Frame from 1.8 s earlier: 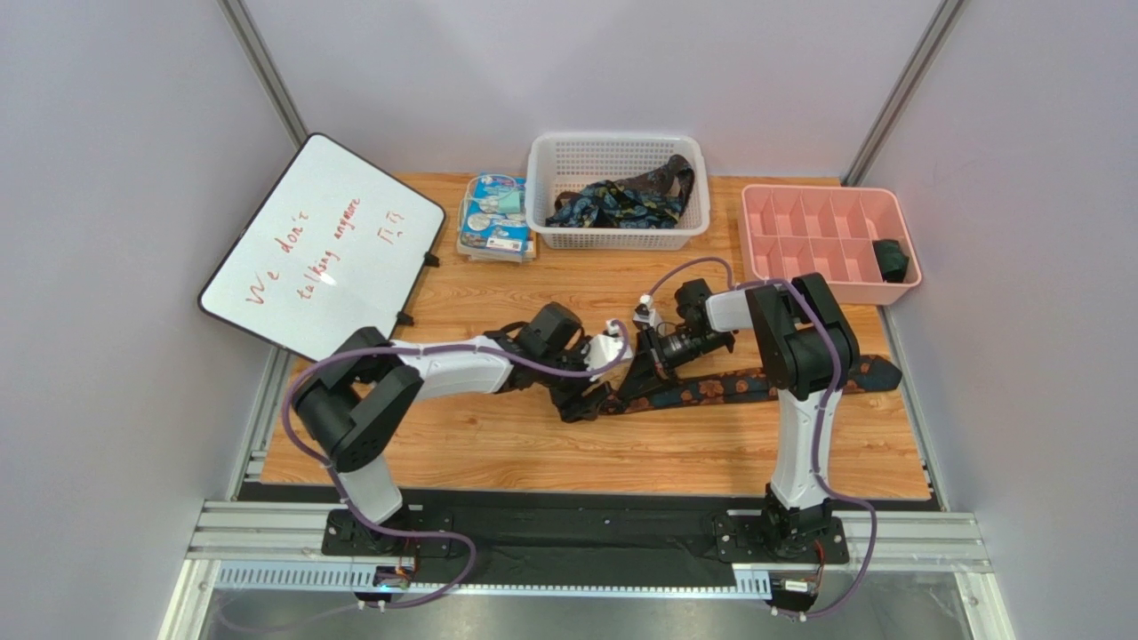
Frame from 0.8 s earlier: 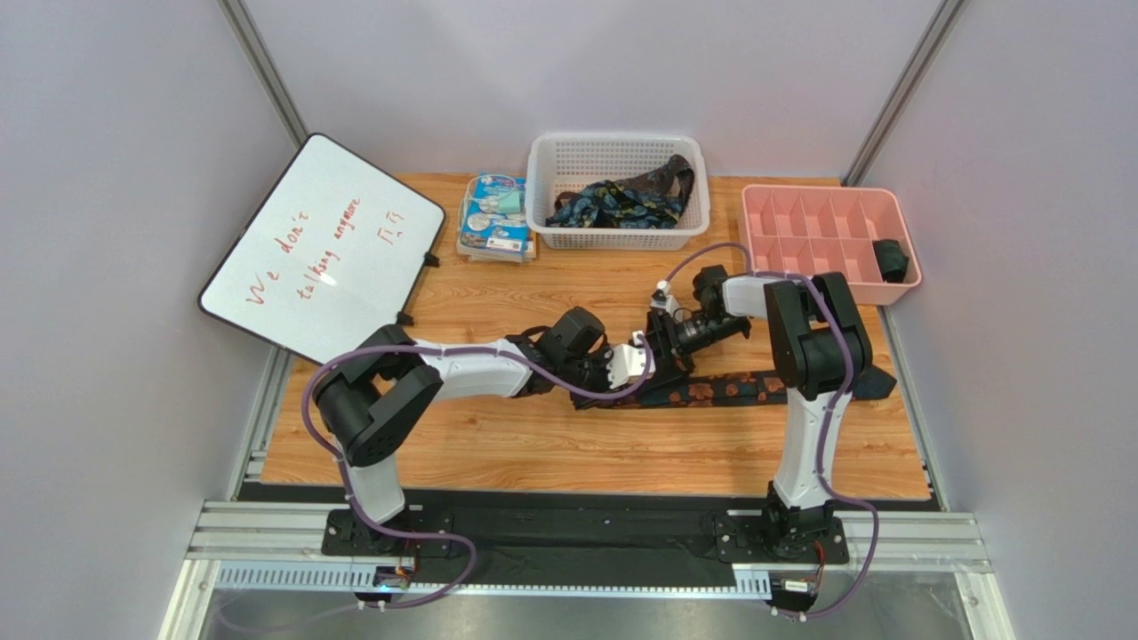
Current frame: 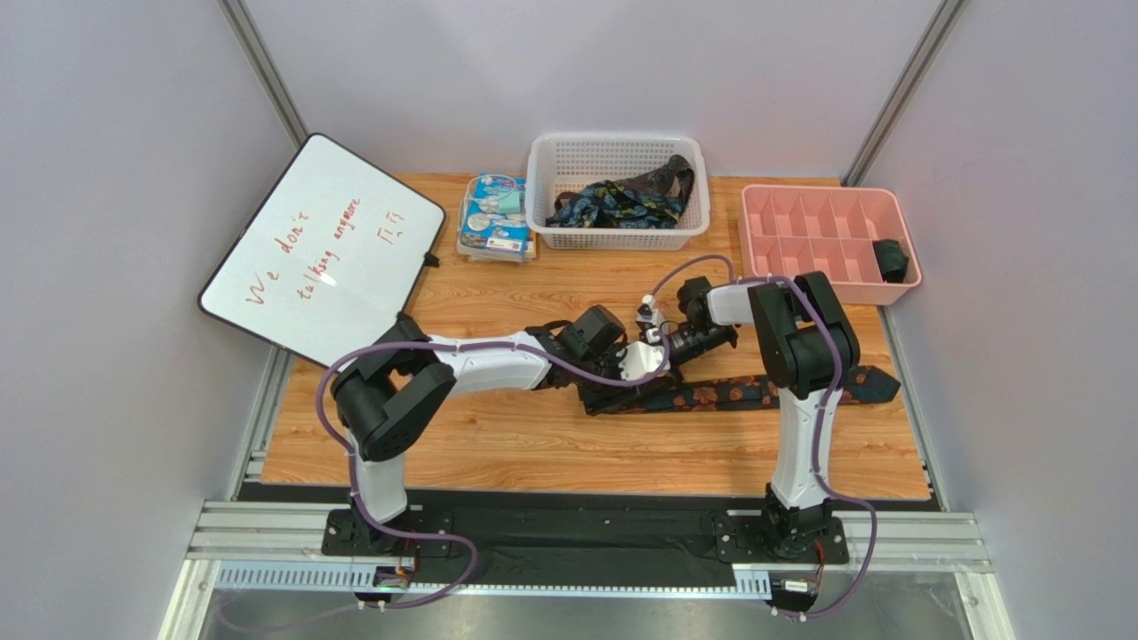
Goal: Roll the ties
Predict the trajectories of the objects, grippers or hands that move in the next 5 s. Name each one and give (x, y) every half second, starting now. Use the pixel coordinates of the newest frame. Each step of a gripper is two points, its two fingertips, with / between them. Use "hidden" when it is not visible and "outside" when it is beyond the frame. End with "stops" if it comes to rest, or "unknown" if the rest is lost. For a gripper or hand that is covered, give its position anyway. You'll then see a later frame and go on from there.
robot's left gripper: (609, 387)/(614, 410) (608, 391)/(611, 399) (613, 395)/(614, 400) (613, 395)/(615, 403) (610, 392)/(615, 413) (602, 395)/(608, 421) (590, 390)/(598, 425) (584, 408)/(588, 429) (596, 418)/(596, 428) (604, 396)/(605, 407) (602, 398)/(603, 412)
robot's right gripper: (625, 397)/(625, 397) (633, 395)/(633, 395) (624, 396)/(626, 398) (623, 391)/(627, 395) (628, 395)/(630, 396) (630, 396)/(631, 397) (632, 398)/(634, 399) (632, 404)/(633, 405) (624, 388)/(625, 388) (654, 362)/(659, 367) (620, 383)/(627, 390)

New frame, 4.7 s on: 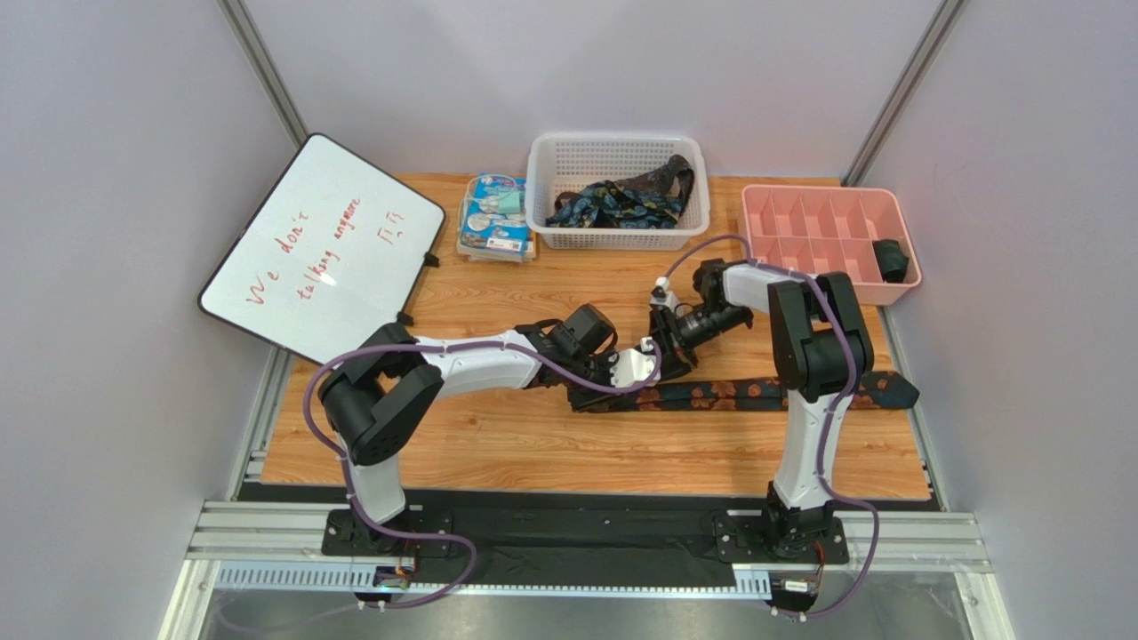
robot's left gripper: (603, 397)/(604, 410) (601, 397)/(603, 413) (587, 382)/(594, 408) (606, 372)/(612, 403) (615, 389)/(616, 395) (609, 394)/(611, 404) (599, 389)/(605, 413) (613, 378)/(621, 408) (622, 384)/(627, 404) (614, 387)/(623, 415) (618, 387)/(621, 397)
robot's right gripper: (634, 376)/(641, 383) (615, 391)/(622, 397) (626, 402)/(626, 402) (629, 396)/(629, 396) (634, 385)/(641, 390) (626, 386)/(636, 393) (630, 396)/(630, 396) stops

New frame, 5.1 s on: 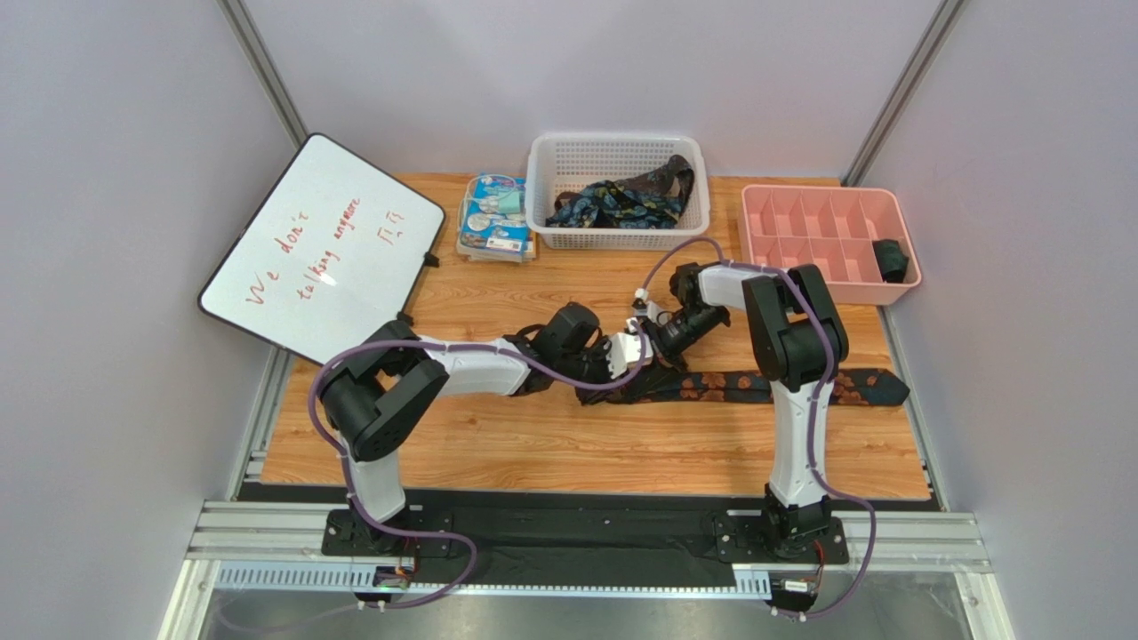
robot's left gripper: (618, 387)/(620, 397) (616, 396)/(618, 406) (615, 395)/(617, 408) (590, 382)/(598, 412) (623, 371)/(630, 401) (630, 389)/(631, 394) (629, 389)/(629, 395) (624, 387)/(625, 392) stops
robot's right gripper: (632, 395)/(633, 395) (643, 381)/(653, 390) (633, 400)/(633, 400) (638, 393)/(638, 393) (637, 390)/(637, 390) (663, 361)/(678, 367) (715, 393)/(737, 363) (711, 404)/(721, 362) (715, 389)/(716, 380) (705, 352)/(725, 331) (640, 380)/(654, 388)

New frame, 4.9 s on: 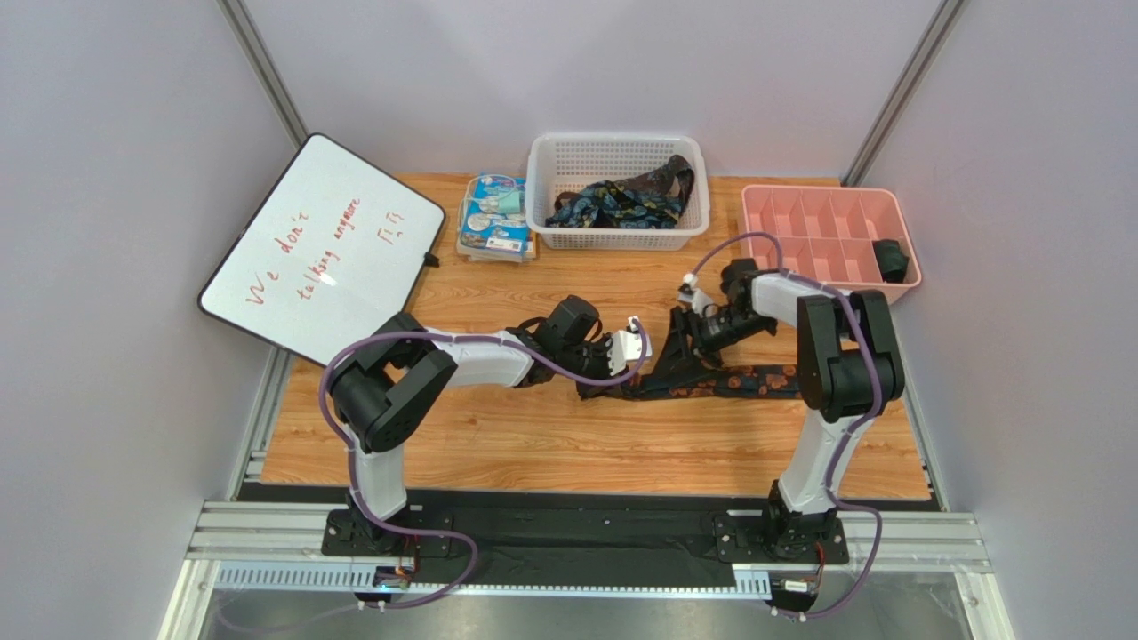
robot's left gripper: (619, 386)/(620, 391) (615, 386)/(616, 391) (614, 384)/(616, 393) (591, 369)/(600, 399) (618, 381)/(621, 403) (617, 392)/(617, 394) (613, 391)/(613, 394) (612, 391)/(613, 394) (612, 392)/(613, 395) (610, 387)/(613, 401) (583, 370)/(592, 404)
robot's right gripper: (654, 375)/(669, 384) (631, 376)/(644, 384) (631, 388)/(631, 388) (636, 394)/(636, 394) (636, 393)/(636, 393) (636, 395)/(641, 397) (634, 383)/(644, 388) (626, 387)/(636, 393) (622, 382)/(632, 387) stops

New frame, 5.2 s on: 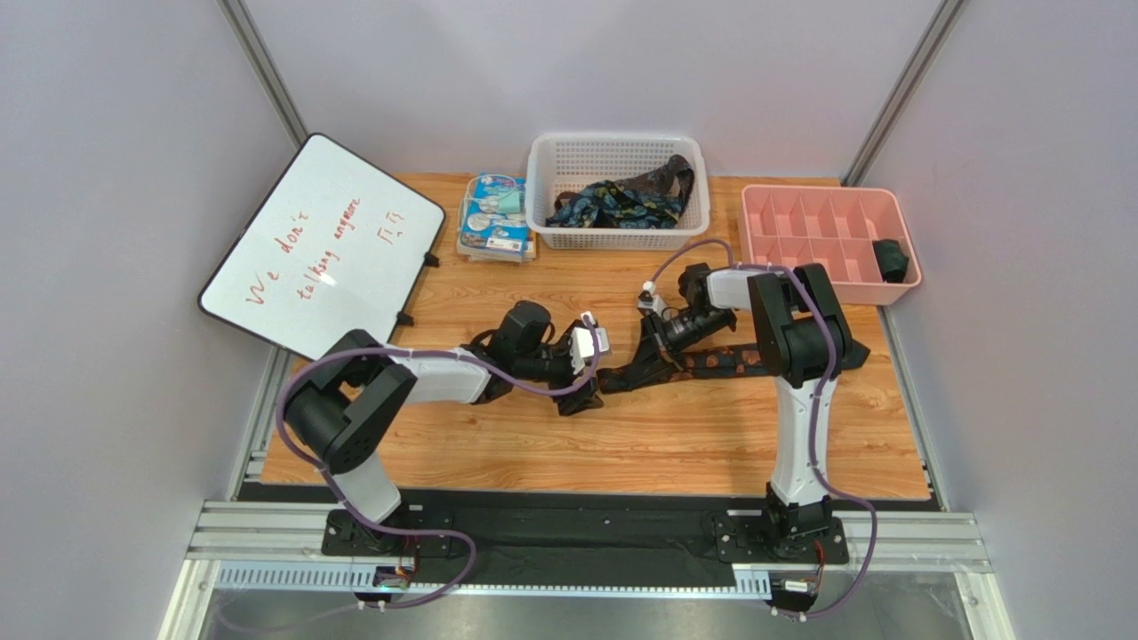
dark tie with orange flowers: (734, 363) (737, 362) (729, 369) (722, 383) (722, 391) (722, 391) (723, 391) (727, 391) stops
robot's left gripper: (596, 367)/(603, 404) (622, 371)/(625, 393) (615, 393)/(616, 400) (599, 389)/(601, 395) (600, 392)/(602, 398) (601, 392)/(602, 398) (582, 381)/(592, 405) (592, 377)/(601, 408) (610, 386)/(616, 406) (624, 387)/(628, 399) (627, 389)/(630, 401)

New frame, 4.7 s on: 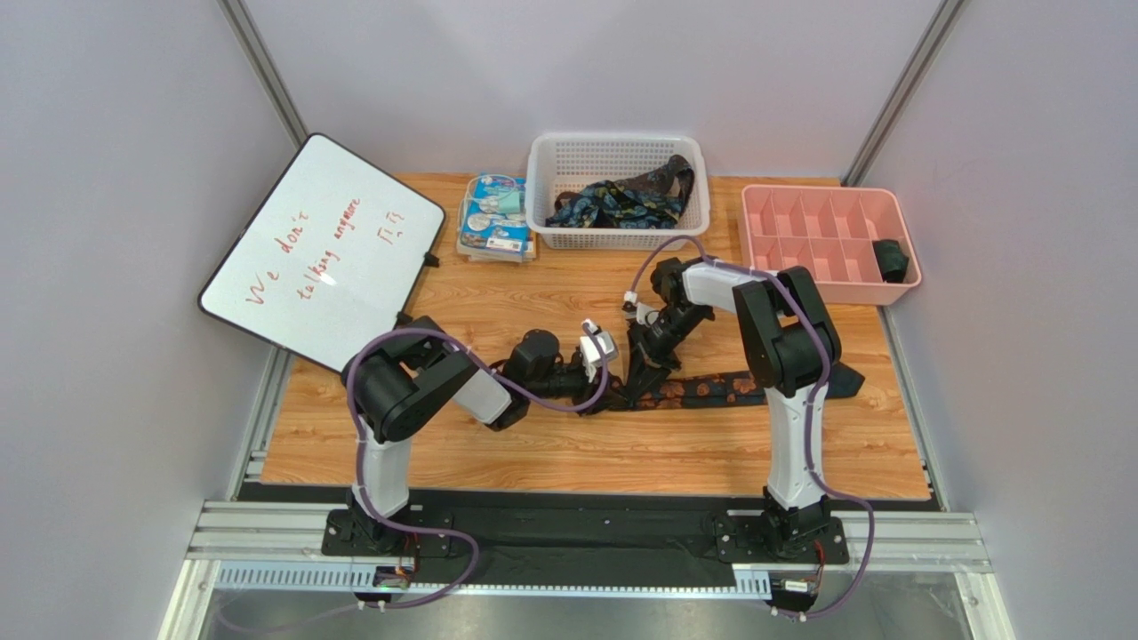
robot's left gripper: (624, 389)/(628, 399) (631, 387)/(634, 399) (634, 389)/(636, 401) (634, 389)/(636, 402) (629, 393)/(633, 413) (627, 397)/(633, 421) (640, 386)/(649, 412) (650, 393)/(656, 408) (638, 391)/(641, 406) (644, 395)/(646, 409) (636, 382)/(640, 396)
robot's right gripper: (630, 398)/(630, 398) (639, 388)/(642, 389) (654, 370)/(663, 377) (637, 382)/(643, 387) (651, 398)/(651, 398) (663, 402)/(663, 402) (660, 405)/(660, 405) (652, 402)/(652, 402) (652, 370)/(662, 374) (650, 376)/(660, 385) (653, 356)/(661, 363)

